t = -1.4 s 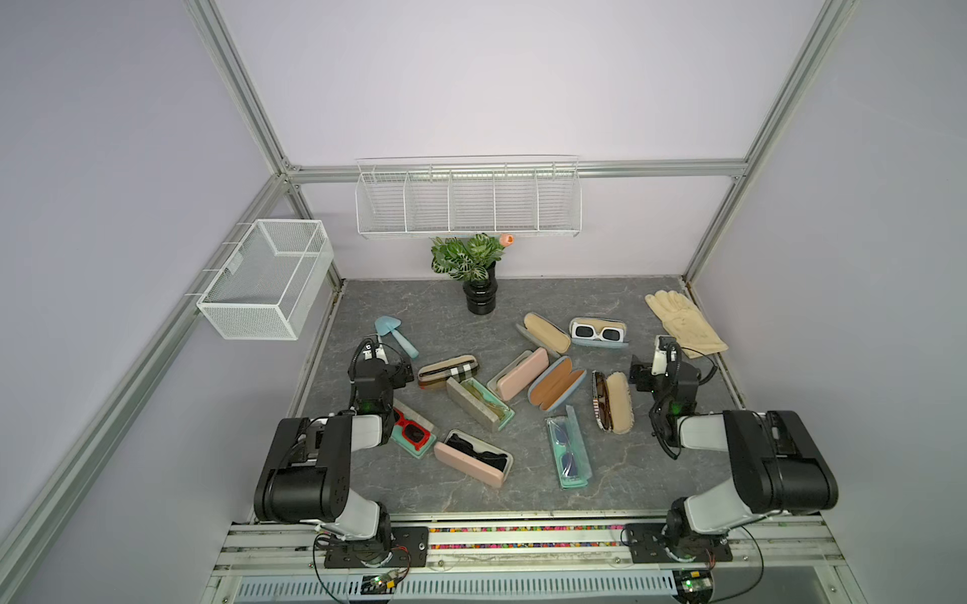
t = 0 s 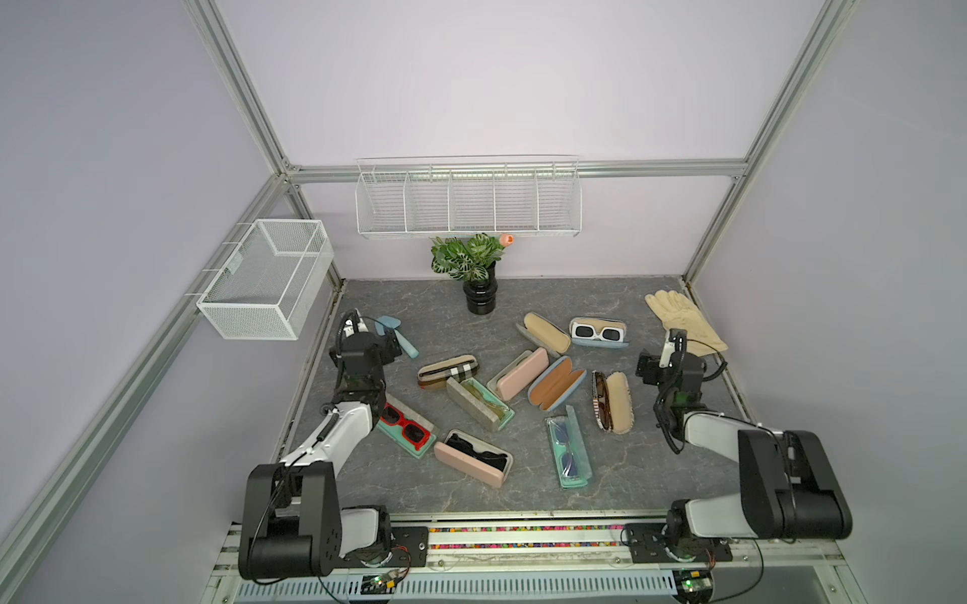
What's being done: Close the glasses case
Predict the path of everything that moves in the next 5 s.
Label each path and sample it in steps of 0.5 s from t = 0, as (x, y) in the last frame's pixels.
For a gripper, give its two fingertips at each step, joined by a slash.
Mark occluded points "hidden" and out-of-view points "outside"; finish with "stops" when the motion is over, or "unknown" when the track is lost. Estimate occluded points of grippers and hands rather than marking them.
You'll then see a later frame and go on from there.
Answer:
robot's left gripper: (346, 342)/(385, 330) (318, 317)/(354, 287) (396, 321)/(433, 305) (485, 326)/(518, 331) (519, 348)/(545, 356) (522, 359)/(539, 364) (525, 361)/(537, 364) (524, 360)/(532, 361) (520, 354)/(528, 354) (509, 355)/(528, 353) (493, 344)/(502, 342)
robot's right gripper: (644, 351)/(678, 355) (694, 312)/(731, 332) (642, 338)/(680, 348) (630, 349)/(666, 358) (625, 356)/(659, 365) (622, 361)/(656, 369) (621, 363)/(655, 372) (621, 363)/(654, 372) (619, 365)/(652, 373) (610, 368)/(643, 374) (596, 365)/(612, 367)

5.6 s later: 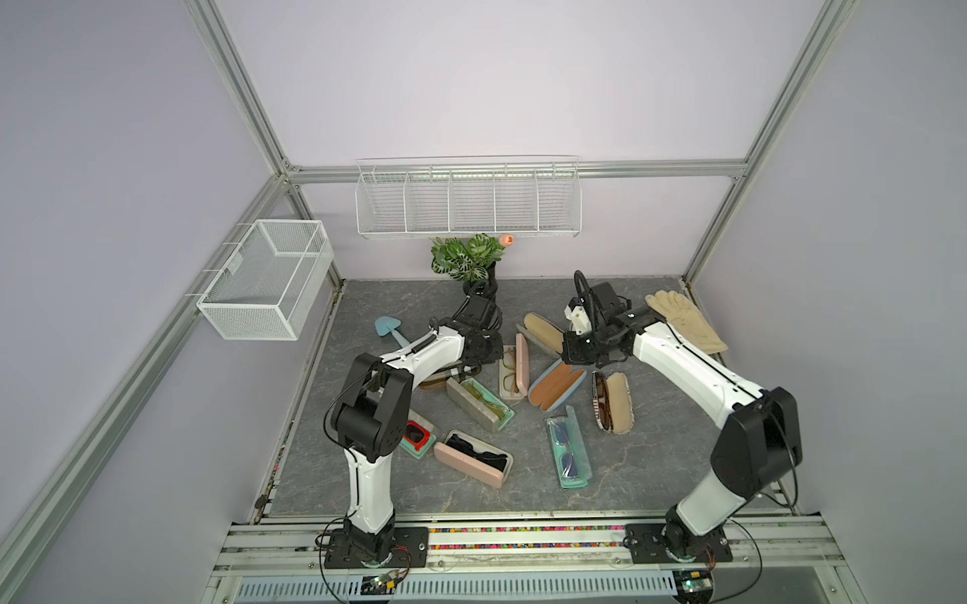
robot's right gripper: (562, 358)/(563, 358) (541, 361)/(542, 361) (536, 362)/(538, 362) (533, 353)/(535, 353) (531, 359)/(532, 359) (527, 360)/(529, 360) (525, 369)/(527, 369) (518, 372)/(519, 372) (515, 367)/(516, 367) stops

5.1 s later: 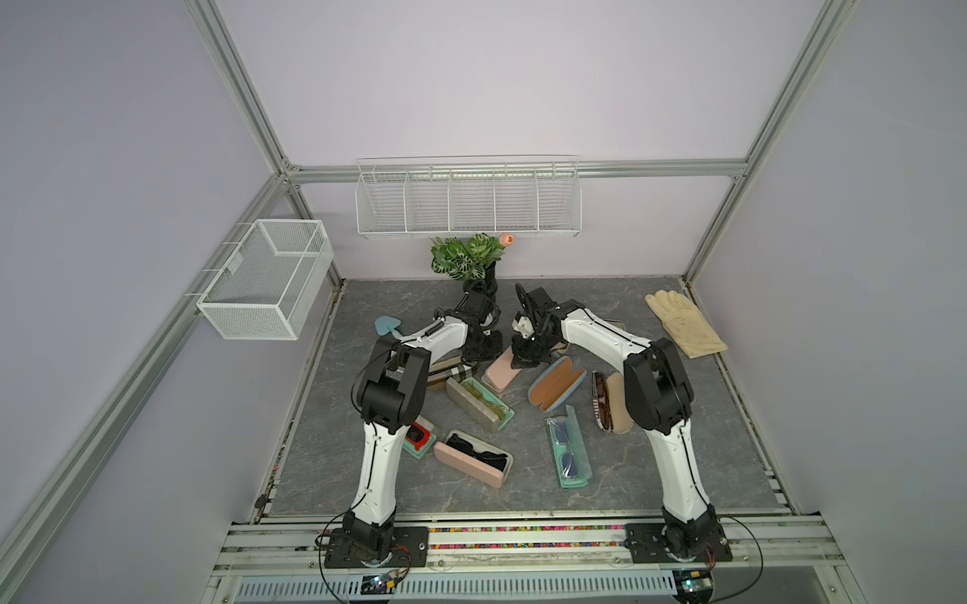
pink glasses case: (506, 367) (506, 367) (506, 367) (508, 367) (507, 367) (506, 364) (506, 350) (506, 335) (439, 336) (397, 340) (393, 349)
robot's left gripper: (498, 358)/(498, 358) (497, 357)/(498, 357) (495, 357)/(497, 357) (481, 344)/(511, 338) (496, 355)/(530, 358) (494, 366)/(527, 373) (499, 368)/(522, 372) (497, 332)/(521, 334) (424, 321)/(450, 317) (382, 346)/(407, 339) (382, 354)/(405, 346)
robot's right gripper: (512, 367)/(514, 367) (511, 367)/(512, 367) (508, 365)/(513, 366) (515, 337)/(537, 337) (544, 354)/(574, 353) (562, 360)/(594, 360) (562, 361)/(594, 362) (563, 361)/(594, 362) (560, 363)/(591, 363) (553, 363)/(582, 363) (550, 363)/(579, 364)

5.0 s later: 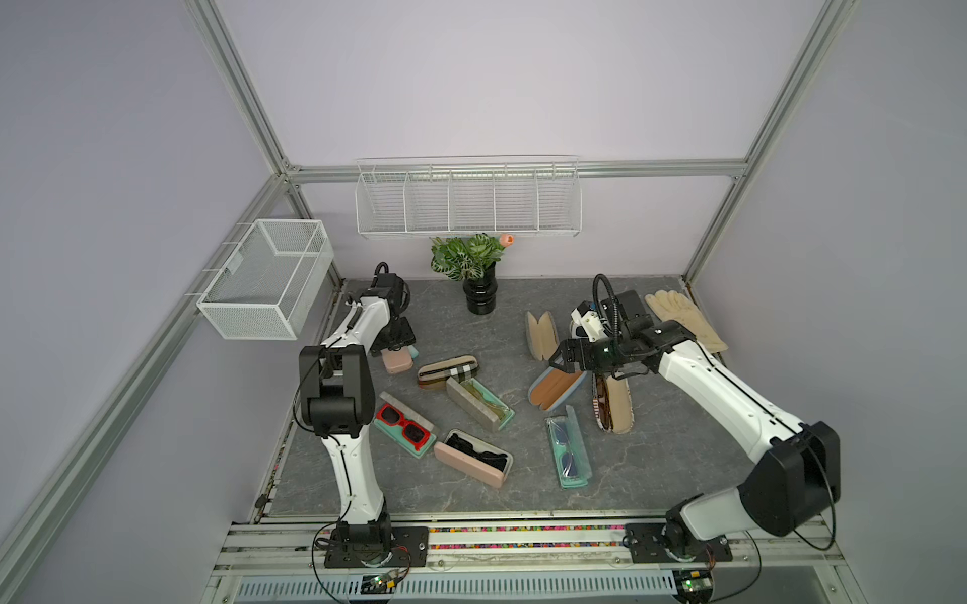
pink glasses case: (393, 349) (383, 357) stops
robot's left gripper: (382, 354)/(405, 346) (374, 367)/(396, 357) (370, 370)/(392, 359) (371, 371)/(394, 359) (371, 372)/(397, 358) (391, 352)/(418, 339) (434, 328)/(443, 324) (503, 334)/(504, 333) (517, 334)/(518, 334) (519, 341)/(520, 340) (525, 338)/(526, 338)
robot's right gripper: (550, 363)/(579, 364) (548, 364)/(577, 365) (547, 362)/(576, 363) (548, 363)/(577, 364) (549, 363)/(579, 364) (555, 355)/(586, 356) (566, 342)/(571, 342) (565, 337)/(567, 337) (564, 336)/(566, 336) (559, 341)/(561, 341) (554, 339)/(557, 340)

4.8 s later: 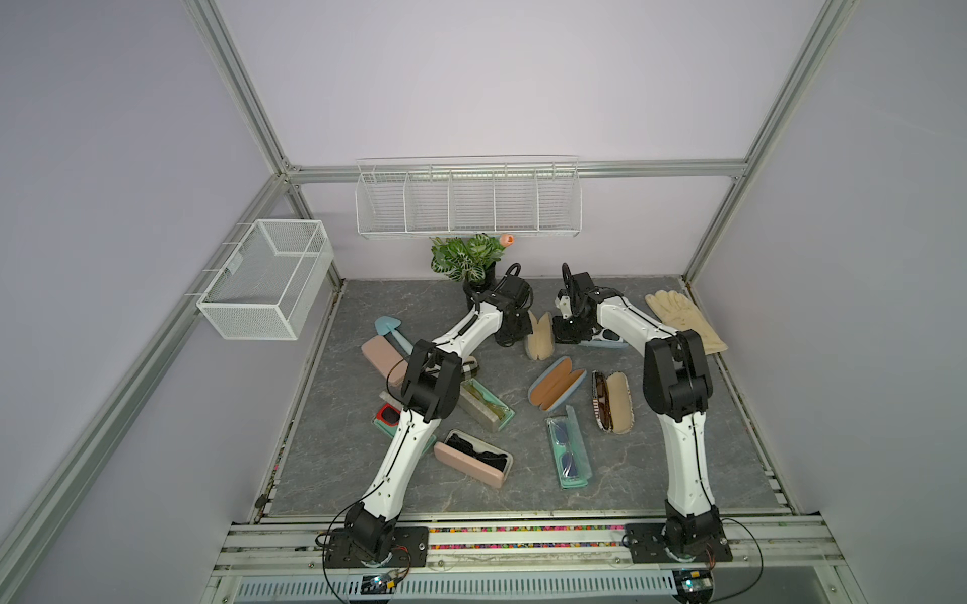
grey glasses case with beige lining: (539, 335) (536, 335) (533, 335) (532, 338) (533, 340) (533, 340) (533, 341) (599, 354) (646, 368) (666, 384) (665, 385)
robot's left gripper: (524, 338)/(524, 338) (524, 340)/(525, 339) (528, 334)/(528, 334) (527, 340)/(527, 340) (515, 339)/(516, 339) (485, 327)/(510, 319) (462, 330)/(490, 322) (463, 342)/(492, 334) (471, 361)/(502, 353) (481, 338)/(511, 331) (481, 343)/(511, 337)
robot's right gripper: (555, 341)/(558, 341) (549, 336)/(552, 336) (538, 343)/(541, 343) (541, 347)/(547, 347) (538, 334)/(562, 333) (523, 338)/(550, 337) (528, 348)/(539, 347) (558, 326)/(571, 325) (654, 379)/(669, 384) (658, 387)/(671, 393) (653, 385)/(676, 396)

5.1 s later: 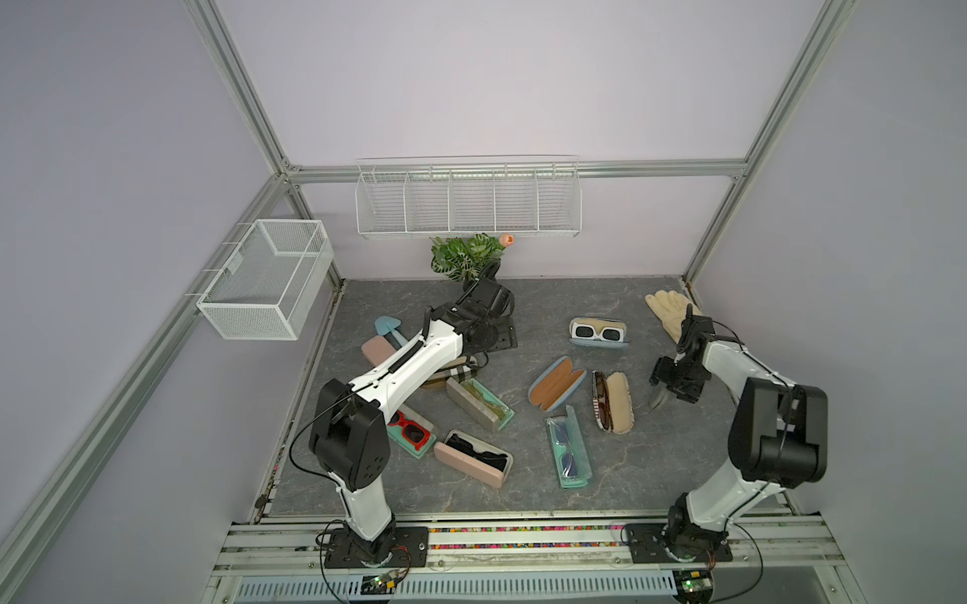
blue glasses case with brown lining: (556, 384) (556, 384) (556, 384) (556, 383) (553, 382) (548, 380) (543, 376) stops
robot's left gripper: (482, 344)/(511, 338) (489, 343)/(517, 338) (517, 339)/(517, 339) (522, 348)/(523, 348) (523, 351)/(523, 351) (521, 356)/(521, 356) (521, 358)/(521, 358) (520, 360)/(521, 360) (523, 367)/(524, 367) stops
robot's right gripper: (653, 384)/(677, 396) (635, 362)/(660, 371) (585, 372)/(588, 372) (579, 387)/(583, 387) (574, 397)/(578, 397) (565, 389)/(569, 389) (561, 379)/(565, 378) (562, 383)/(563, 383) (556, 381)/(557, 381) stops

